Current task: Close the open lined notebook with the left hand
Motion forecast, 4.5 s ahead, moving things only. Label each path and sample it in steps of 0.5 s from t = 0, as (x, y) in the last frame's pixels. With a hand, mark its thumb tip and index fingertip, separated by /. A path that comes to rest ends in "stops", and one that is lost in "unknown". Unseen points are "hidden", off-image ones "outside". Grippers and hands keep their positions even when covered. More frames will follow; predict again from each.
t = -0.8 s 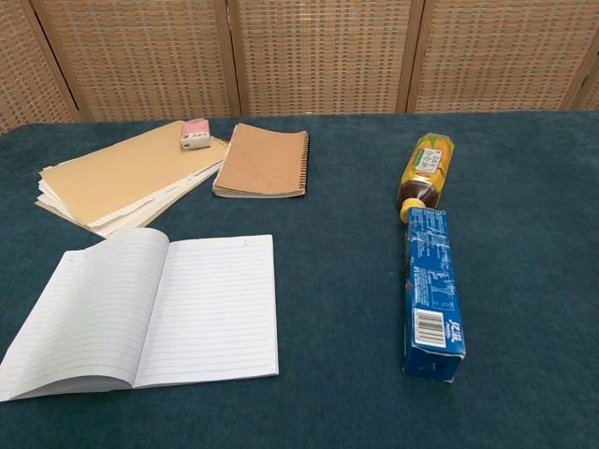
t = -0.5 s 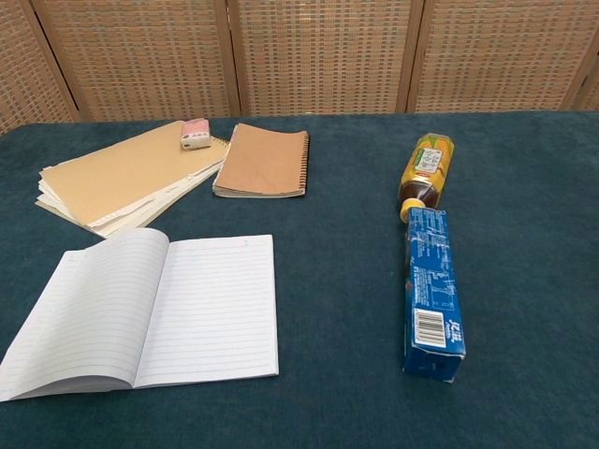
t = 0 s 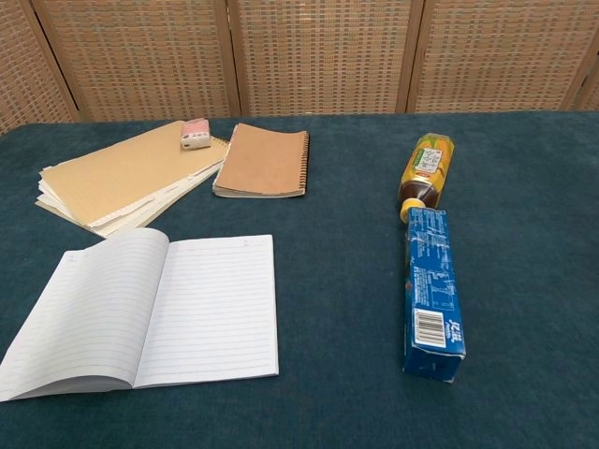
white lined notebook: (150, 313) (150, 313) (150, 313) (150, 313) (150, 313) (150, 313) (153, 303) (157, 286) (158, 271) (171, 271)
left robot hand: outside outside (0, 371)/(40, 240) (24, 390)/(92, 262) (41, 397)/(109, 271) (53, 401)/(120, 279) (59, 372)/(120, 273) (61, 323)/(117, 245) (61, 286)/(121, 199) (88, 270)/(148, 165)

